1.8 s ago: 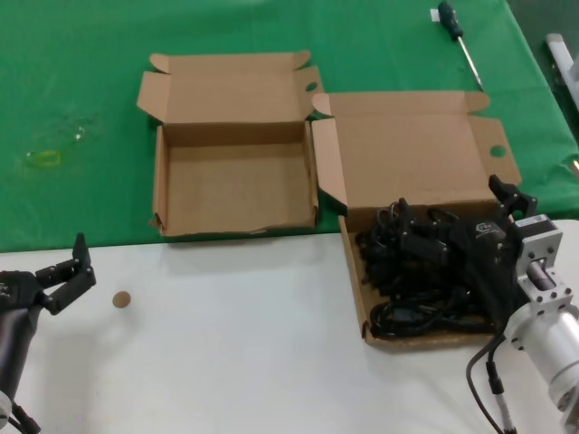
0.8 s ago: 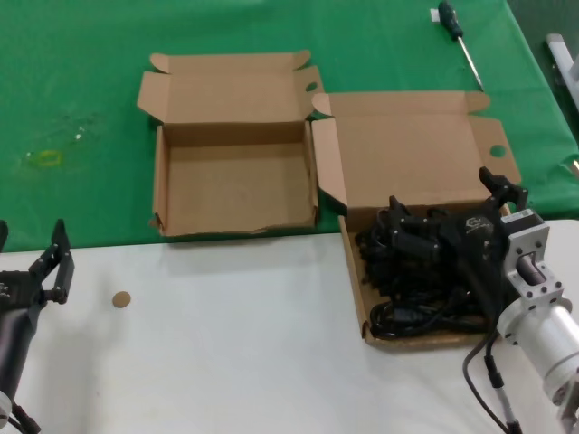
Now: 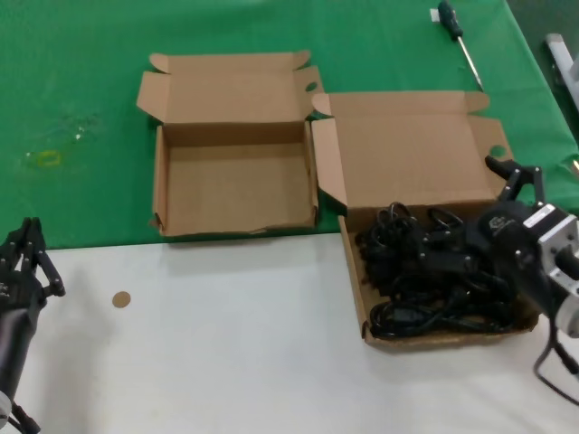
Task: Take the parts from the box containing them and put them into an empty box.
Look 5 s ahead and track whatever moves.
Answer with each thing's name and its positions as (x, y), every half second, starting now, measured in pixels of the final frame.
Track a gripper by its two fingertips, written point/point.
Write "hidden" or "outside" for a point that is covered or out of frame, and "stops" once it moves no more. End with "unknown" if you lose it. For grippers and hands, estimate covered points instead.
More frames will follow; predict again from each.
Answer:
bundled black power cord: (441, 248) (441, 248) (441, 248) (441, 248) (441, 248) (441, 248) (439, 247) (438, 244) (437, 239) (418, 214) (369, 193)
robot's right gripper: (413, 221)/(490, 164) (437, 237)/(499, 162) (458, 262)/(492, 168) (472, 302)/(468, 202) (467, 294)/(452, 203) (453, 282)/(441, 207) (450, 269)/(442, 218) (443, 252)/(440, 230) (446, 241)/(444, 226) (424, 216)/(423, 201) (374, 199)/(373, 185)

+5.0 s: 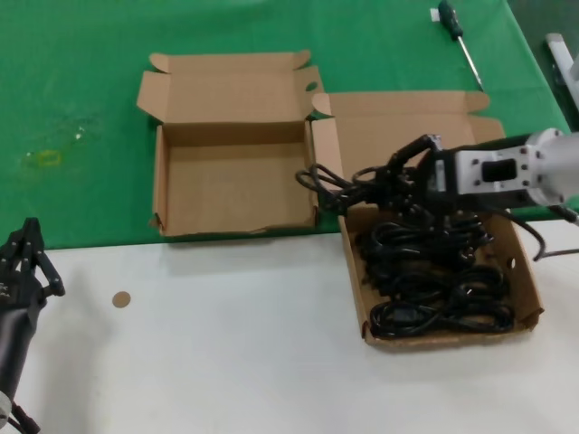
bundled black power cord: (369, 193) (313, 180) (277, 170) (241, 160) (233, 161) (236, 170) (236, 175) stops
robot's left gripper: (31, 225)/(39, 224) (31, 225)/(39, 224) (31, 225)/(39, 224) (31, 225)/(39, 224) (31, 225)/(39, 224) (31, 225)/(39, 224) (31, 225)/(39, 224) (30, 225)/(39, 224) (23, 226)/(46, 224) (6, 230)/(61, 227) outside/(75, 232)
robot's right gripper: (374, 199)/(373, 185) (320, 187)/(318, 173) (275, 178)/(273, 164) (244, 163)/(243, 149) (240, 165)/(238, 152) (247, 161)/(245, 146) (244, 157)/(241, 122) (251, 160)/(250, 96) (239, 176)/(256, 95) (246, 182)/(289, 101) (280, 181)/(343, 116)

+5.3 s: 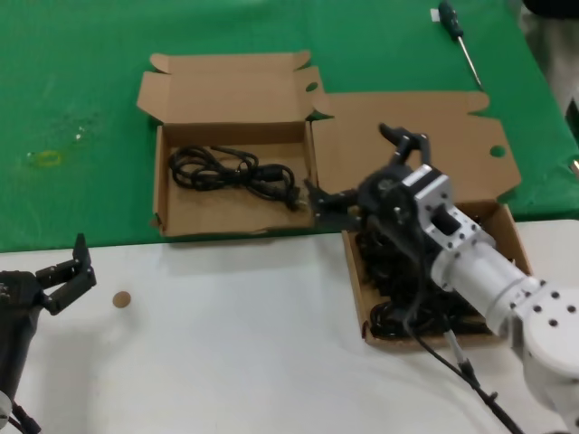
robot's right gripper: (311, 183)/(384, 131) (378, 196)/(461, 165) (405, 204)/(491, 181) stops

